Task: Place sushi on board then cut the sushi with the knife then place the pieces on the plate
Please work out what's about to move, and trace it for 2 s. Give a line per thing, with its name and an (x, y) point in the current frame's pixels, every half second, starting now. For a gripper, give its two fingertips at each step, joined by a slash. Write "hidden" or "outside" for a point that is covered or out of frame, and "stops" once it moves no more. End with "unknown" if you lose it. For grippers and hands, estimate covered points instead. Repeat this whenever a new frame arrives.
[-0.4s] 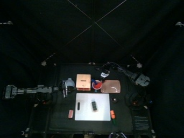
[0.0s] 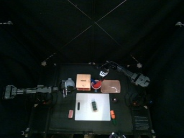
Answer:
red plastic knife: (98, 84) (99, 82) (98, 82) (95, 91) (95, 93)
robot's left gripper: (76, 88)/(76, 88) (75, 88)/(75, 88) (75, 88)/(75, 88) (75, 87)/(75, 88) (79, 90)/(78, 97)
robot's right gripper: (101, 81)/(101, 81) (102, 80)/(103, 80) (102, 82)/(103, 81) (99, 91)/(99, 90) (99, 94)/(99, 94)

